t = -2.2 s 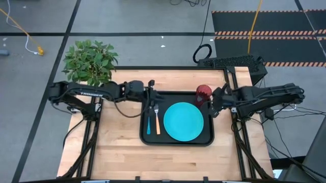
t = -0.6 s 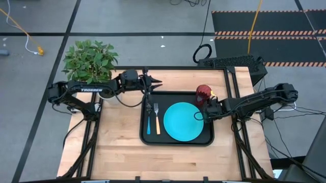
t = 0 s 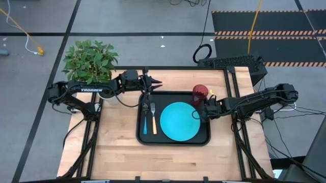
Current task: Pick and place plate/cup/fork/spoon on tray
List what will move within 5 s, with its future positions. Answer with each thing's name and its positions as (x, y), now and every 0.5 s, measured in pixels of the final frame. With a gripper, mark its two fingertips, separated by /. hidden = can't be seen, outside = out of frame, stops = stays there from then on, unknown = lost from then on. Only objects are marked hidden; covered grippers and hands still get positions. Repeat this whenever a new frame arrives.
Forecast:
robot's left gripper: (162, 83)/(162, 85) (162, 83)/(162, 85) (161, 85)/(161, 88) (159, 91)/(160, 94) (156, 95)/(156, 98) (157, 92)/(157, 95) (155, 96)/(155, 98) (144, 94)/(145, 97) (131, 94)/(131, 96) (129, 96)/(130, 98) (125, 96)/(125, 99)
robot's right gripper: (209, 115)/(209, 115) (207, 115)/(207, 115) (208, 116)/(208, 116) (209, 116)/(209, 116) (199, 117)/(199, 117) (183, 107)/(183, 107) (181, 103)/(181, 103) (184, 100)/(184, 100) (197, 99)/(197, 99) (207, 103)/(207, 103) (208, 104)/(208, 104)

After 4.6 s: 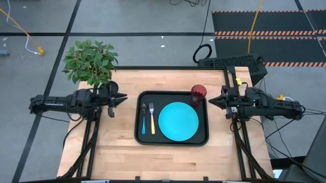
robot's left gripper: (128, 95)/(128, 98) (125, 97)/(125, 99) (124, 99)/(124, 101) (124, 97)/(124, 98) (127, 101)/(127, 101) stops
robot's right gripper: (209, 101)/(209, 101) (208, 104)/(208, 104) (208, 107)/(208, 107) (207, 109)/(207, 109) (207, 108)/(207, 108) (207, 109)/(207, 109) (208, 113)/(208, 113) (205, 111)/(205, 111) stops

